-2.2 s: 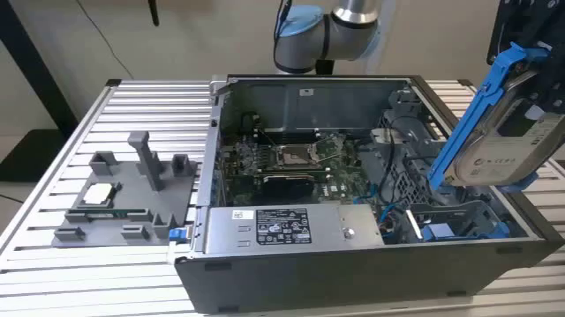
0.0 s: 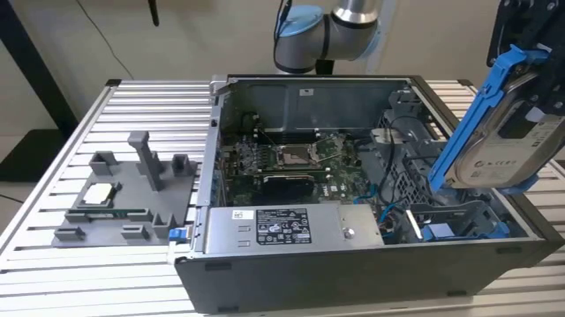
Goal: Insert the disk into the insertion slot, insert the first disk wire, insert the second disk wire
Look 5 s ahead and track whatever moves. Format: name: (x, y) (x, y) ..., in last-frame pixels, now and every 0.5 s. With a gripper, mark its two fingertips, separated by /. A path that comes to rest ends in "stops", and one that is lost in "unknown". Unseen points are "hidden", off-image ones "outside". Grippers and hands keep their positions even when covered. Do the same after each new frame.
hard disk in blue caddy: (509, 125) (507, 128) (505, 131) (503, 133) (500, 135) (498, 136) (495, 137) (493, 140) (490, 143) (488, 146) (485, 149)
gripper: (493, 120)/(508, 134) (491, 123)/(506, 137) (489, 126)/(504, 140) (487, 129)/(501, 143) (484, 131)/(499, 146) (481, 132)/(495, 146) (477, 132)/(491, 146) (473, 132)/(486, 146) (470, 132)/(482, 145) (469, 137)/(481, 150) (467, 142)/(478, 156)

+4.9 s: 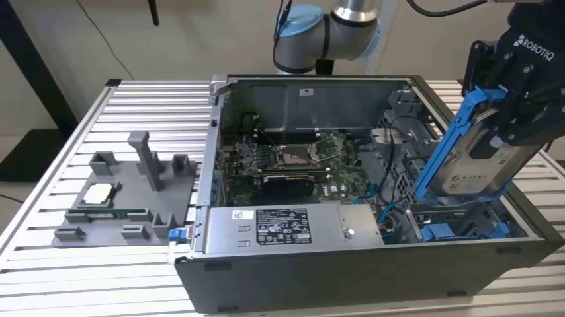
hard disk in blue caddy: (486, 148) (484, 151) (483, 154) (482, 157) (481, 161) (479, 164) (478, 167) (476, 170) (474, 174) (471, 179) (469, 183)
gripper: (467, 141)/(479, 155) (466, 146)/(477, 160) (465, 150)/(476, 164) (464, 152)/(475, 165) (464, 152)/(475, 166) (464, 153)/(475, 167) (465, 157)/(476, 171) (463, 162)/(474, 176) (462, 167)/(473, 181) (460, 172)/(470, 186) (457, 177)/(467, 191)

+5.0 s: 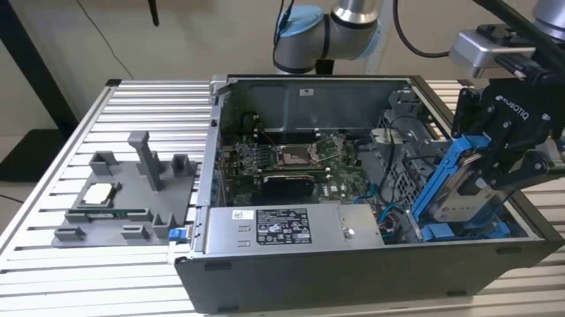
hard disk in blue caddy: (469, 183) (466, 191) (464, 195) (456, 208) (444, 227) stops
gripper: (457, 177)/(467, 191) (456, 175)/(469, 193) (457, 170)/(471, 190) (454, 165)/(467, 184) (452, 159)/(468, 184) (450, 155)/(468, 183) (445, 149)/(462, 176) (440, 145)/(456, 171) (441, 148)/(452, 167) (443, 152)/(447, 160) (445, 156)/(448, 161)

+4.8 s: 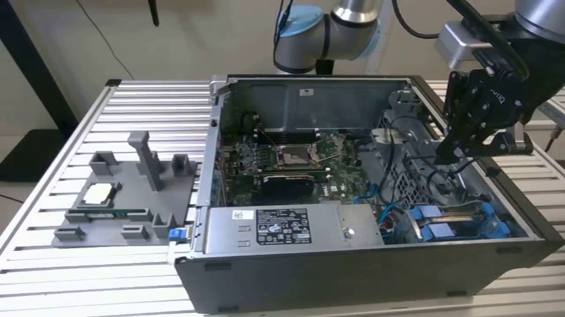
black disk cable: (427, 159) (428, 161) (428, 163) (430, 165) (433, 167) (437, 168) (441, 169) (444, 170) stops
gripper: (444, 154)/(447, 160) (446, 159)/(449, 165) (448, 164)/(452, 170) (453, 170)/(456, 175) (458, 175)/(462, 181) (463, 180)/(467, 185) (467, 184)/(471, 190) (470, 189)/(474, 195) (470, 195)/(474, 200) stops

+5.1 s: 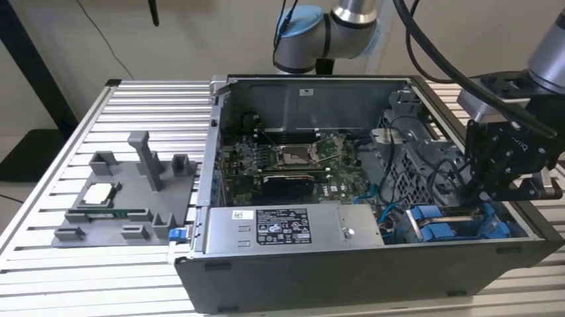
gripper: (469, 198)/(473, 203) (470, 198)/(474, 204) (469, 199)/(473, 205) (468, 201)/(472, 207) (466, 200)/(472, 208) (471, 192)/(478, 202) (476, 182)/(483, 192) (472, 175)/(479, 185) (476, 168)/(483, 177) (484, 164)/(491, 174) (491, 163)/(498, 173)

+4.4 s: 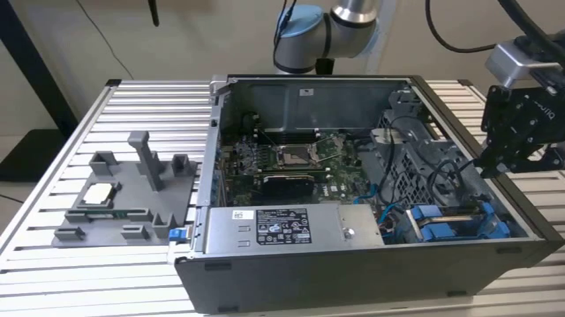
gripper: (483, 165)/(489, 175) (490, 163)/(496, 173) (492, 163)/(498, 172) (491, 166)/(494, 170) (488, 166)/(490, 169) (482, 163)/(484, 167) (473, 164)/(476, 168) (469, 168)/(471, 172) (465, 171)/(468, 175) (460, 173)/(463, 176) (459, 173)/(461, 177)

